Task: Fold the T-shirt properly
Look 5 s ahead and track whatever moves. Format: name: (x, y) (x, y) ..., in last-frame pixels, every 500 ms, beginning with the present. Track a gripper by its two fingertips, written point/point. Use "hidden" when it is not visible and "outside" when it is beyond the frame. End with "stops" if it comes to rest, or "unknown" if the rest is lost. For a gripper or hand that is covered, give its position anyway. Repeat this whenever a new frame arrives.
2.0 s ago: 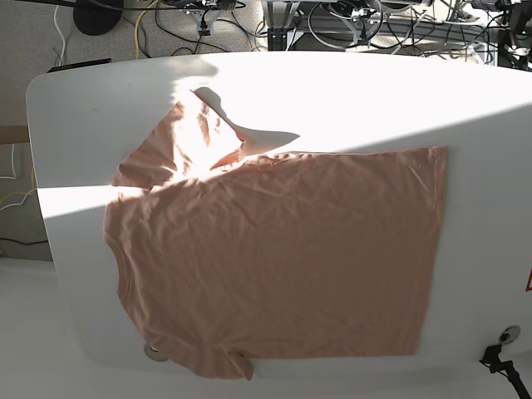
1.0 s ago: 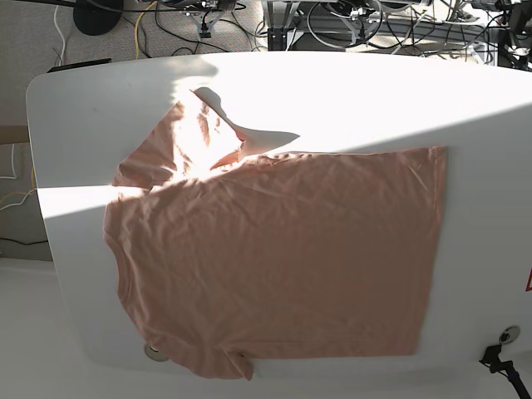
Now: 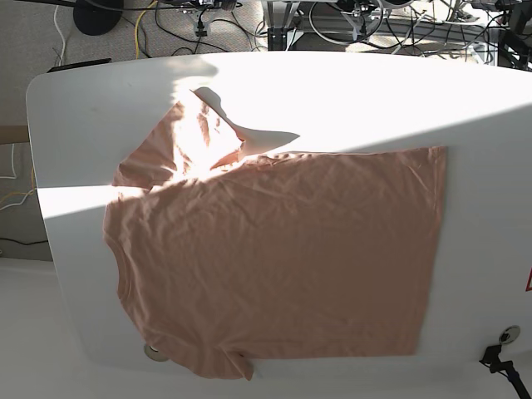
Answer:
robot's left gripper: (359, 11)/(351, 11) outside outside outside outside (423, 51)/(397, 46) (431, 102)/(404, 100) (451, 127)/(418, 126) (466, 128)/(434, 128) (467, 136)/(435, 136) (467, 162)/(428, 167)
robot's right gripper: (207, 5)/(206, 5) outside outside outside outside (197, 25)/(183, 26) (195, 88)/(181, 87) (198, 112)/(186, 102) (194, 113)/(184, 101) (193, 112)/(193, 112) (193, 111)/(193, 111)

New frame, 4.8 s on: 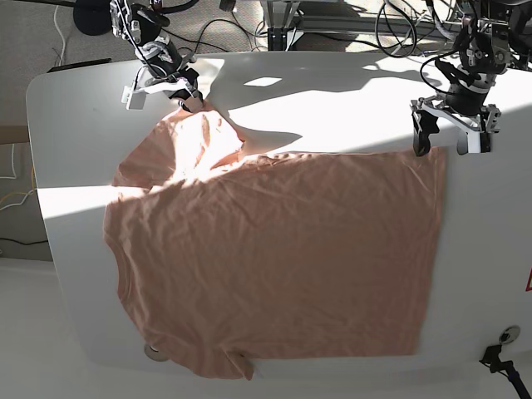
salmon pink T-shirt: (268, 248) (268, 248) (268, 248) (268, 248) (269, 240) (272, 227) (275, 213) (281, 196) (284, 206) (285, 222) (285, 227)
robot's left gripper: (462, 160)/(425, 162) (457, 155)/(420, 159) (447, 161)/(411, 165) (438, 164)/(411, 167) (428, 170)/(423, 171) (425, 158)/(424, 158) (451, 106)/(450, 106) (459, 114)/(459, 114) (446, 180)/(445, 181) (457, 212)/(456, 212) (461, 225)/(460, 225)
robot's right gripper: (194, 112)/(193, 111) (190, 112)/(190, 112) (190, 112)/(190, 112) (190, 112)/(190, 112) (190, 112)/(190, 111) (191, 112)/(191, 112) (194, 56)/(194, 56) (194, 75)/(193, 75) (194, 151)/(193, 151) (180, 207)/(180, 207) (175, 224)/(175, 224)

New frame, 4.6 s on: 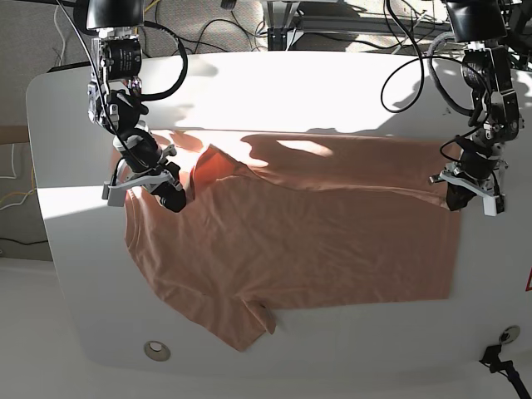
salmon pink T-shirt: (285, 225) (285, 227) (285, 229) (285, 229) (285, 228) (284, 228) (284, 228) (286, 224) (292, 180) (291, 157) (291, 155)
robot's left gripper: (458, 215)/(457, 216) (462, 224)/(459, 225) (489, 243)/(457, 245) (475, 200)/(444, 195) (473, 197)/(441, 192) (485, 190)/(451, 186) (467, 167)/(438, 166) (452, 167)/(450, 167) (457, 110)/(455, 109) (464, 89)/(455, 87) (497, 138)/(470, 132)
robot's right gripper: (178, 214)/(178, 214) (175, 234)/(172, 230) (144, 230)/(124, 217) (125, 173)/(96, 171) (140, 158)/(114, 158) (130, 159)/(129, 159) (137, 159)/(135, 159) (137, 156)/(136, 156) (141, 97)/(139, 97) (133, 77)/(131, 78) (130, 100)/(116, 101)

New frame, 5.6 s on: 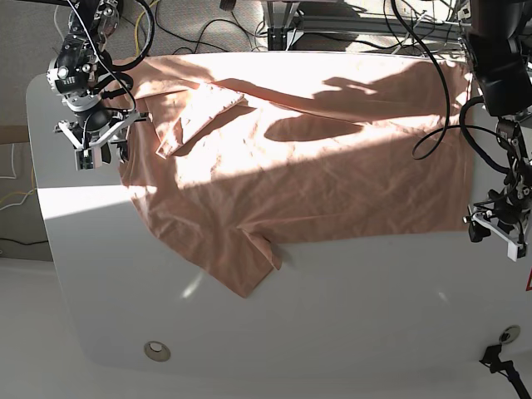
salmon pink T-shirt: (291, 155) (291, 155) (291, 155) (291, 155) (291, 155) (291, 155) (294, 151) (298, 142) (301, 127) (302, 117) (298, 112)
robot's left gripper: (503, 243)/(479, 248) (468, 234)/(445, 238) (451, 235)/(447, 235) (451, 225)/(447, 225) (449, 225)/(445, 225) (449, 224)/(448, 224) (462, 230)/(460, 230) (475, 228)/(473, 228) (480, 202)/(478, 201) (483, 197)/(481, 197) (485, 157)/(483, 156)
robot's right gripper: (125, 163)/(110, 164) (125, 163)/(110, 164) (133, 262)/(119, 260) (187, 273)/(175, 272) (194, 261)/(183, 259) (195, 258)/(195, 258) (194, 256)/(193, 256) (192, 232)/(191, 233) (195, 180)/(194, 180) (166, 153)/(165, 154) (168, 150)/(167, 151)

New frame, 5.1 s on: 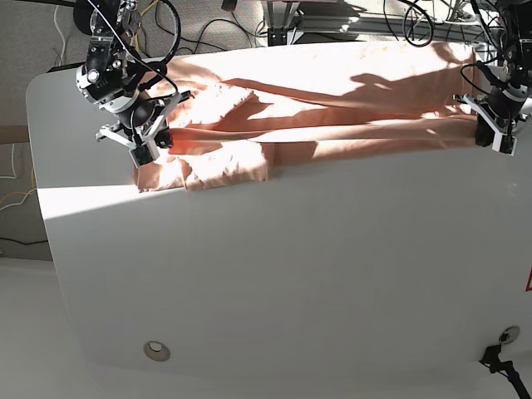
salmon pink T-shirt: (298, 111) (297, 110) (296, 110) (295, 112) (292, 133) (290, 157) (289, 158) (289, 159) (284, 160) (276, 160) (263, 160)
robot's left gripper: (484, 150)/(482, 149) (501, 146)/(481, 140) (487, 162)/(464, 157) (454, 123)/(434, 118) (439, 171)/(419, 165) (443, 192)/(423, 187) (498, 190)/(477, 192) (462, 170)/(443, 171) (440, 179)/(428, 180) (428, 193)/(426, 193) (340, 185)/(339, 185)
robot's right gripper: (168, 150)/(167, 150) (170, 150)/(164, 152) (170, 181)/(163, 183) (202, 139)/(196, 141) (201, 160)/(195, 162) (180, 182)/(174, 183) (182, 183)/(177, 183) (182, 183)/(177, 183) (182, 180)/(176, 180) stops

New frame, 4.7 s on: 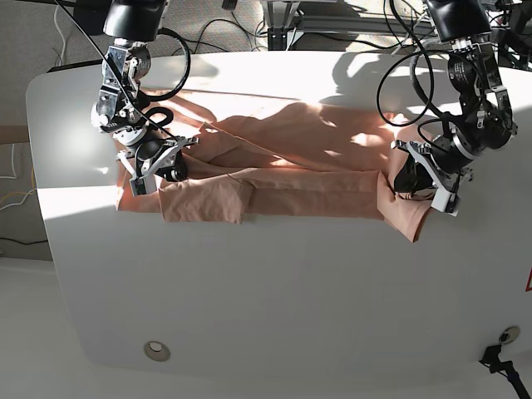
salmon pink T-shirt: (273, 160) (257, 160) (245, 159) (247, 156) (244, 153) (249, 153) (260, 154) (272, 153) (302, 156) (316, 157) (325, 157)
robot's left gripper: (397, 194)/(395, 194) (319, 185)/(318, 184) (273, 181)/(261, 170) (354, 192)/(341, 185) (343, 184)/(331, 178) (362, 185)/(349, 179) stops
robot's right gripper: (182, 177)/(177, 178) (185, 177)/(180, 178) (191, 178)/(186, 179) (187, 199)/(174, 201) (105, 175)/(82, 167) (139, 156)/(118, 150) (180, 164)/(159, 161) (178, 162)/(176, 162) (274, 188)/(272, 189) (322, 183)/(320, 184) (368, 192)/(349, 201)

